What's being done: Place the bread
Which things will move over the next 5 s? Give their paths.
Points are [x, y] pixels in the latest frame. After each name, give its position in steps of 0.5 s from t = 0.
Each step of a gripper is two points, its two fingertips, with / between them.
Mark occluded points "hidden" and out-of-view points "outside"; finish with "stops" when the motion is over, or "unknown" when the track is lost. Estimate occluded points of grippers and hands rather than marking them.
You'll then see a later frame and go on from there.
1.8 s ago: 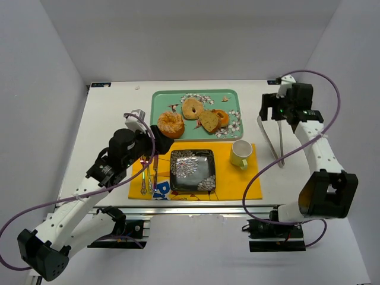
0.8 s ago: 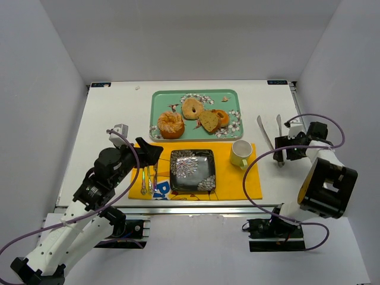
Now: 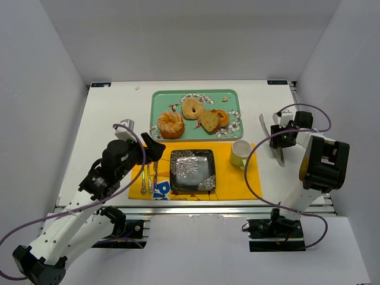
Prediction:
metal tongs: [274, 139] [257, 117] [238, 108] [232, 114] [233, 119] [233, 116] [230, 115] [220, 156] [219, 162] [219, 124] [217, 108]
slice of brown bread: [209, 121] [209, 121] [209, 121] [209, 121] [209, 121] [208, 115] [204, 113] [191, 162] [191, 173] stops
robot's left gripper: [148, 147]/[164, 145] [146, 146]/[162, 144] [146, 145]/[161, 143] [144, 145]/[160, 143] [144, 145]/[159, 142] [143, 145]/[158, 142] [142, 144]/[158, 142] [141, 144]/[157, 142] stops
robot's right gripper: [271, 145]/[280, 144] [270, 134]/[271, 133] [239, 114]/[244, 111] [232, 120]/[238, 116] [234, 125]/[240, 121] [235, 126]/[237, 125] [232, 120]/[234, 119] [222, 165]/[222, 163] [222, 168]/[225, 163] [220, 132]/[224, 128] [219, 106]/[224, 104]

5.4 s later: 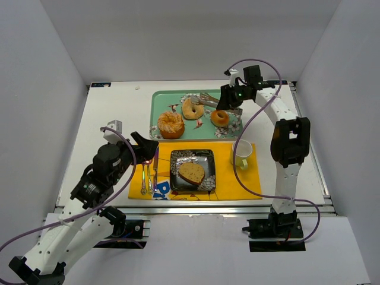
metal tongs: [216, 104] [217, 108] [217, 110] [221, 110] [224, 132] [225, 161] [226, 151] [229, 130] [232, 118] [235, 122] [236, 124]
pale bagel half: [192, 109] [192, 109] [191, 109] [190, 108] [189, 133] [190, 169] [193, 169] stops
robot's right gripper: [217, 109]/[224, 106] [220, 114]/[226, 112] [219, 115]/[222, 114] [221, 108]/[222, 107] [228, 141]/[229, 140] [229, 167]/[230, 166] [227, 159]/[230, 156] [230, 130]/[234, 127] [235, 123]/[242, 119] [238, 127]/[243, 122] [239, 128]/[241, 126]

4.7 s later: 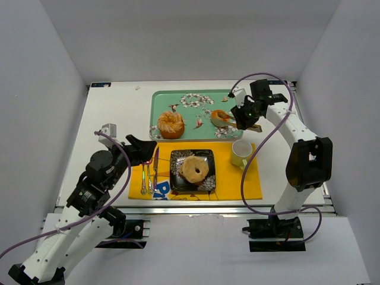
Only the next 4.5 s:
metal tongs: [236, 123] [235, 125] [231, 143] [229, 167] [227, 168] [227, 169] [231, 152] [256, 136] [275, 137] [273, 146]
small orange bagel: [220, 118] [215, 120] [200, 135] [195, 160] [194, 162] stops
robot's right gripper: [238, 128]/[243, 123] [237, 127]/[240, 125] [234, 139]/[235, 136] [234, 170]/[234, 167] [231, 172]/[232, 167] [231, 176]/[233, 166] [232, 171]/[234, 164] [261, 126]/[263, 125] [274, 146]/[278, 146] [272, 147]/[288, 148]

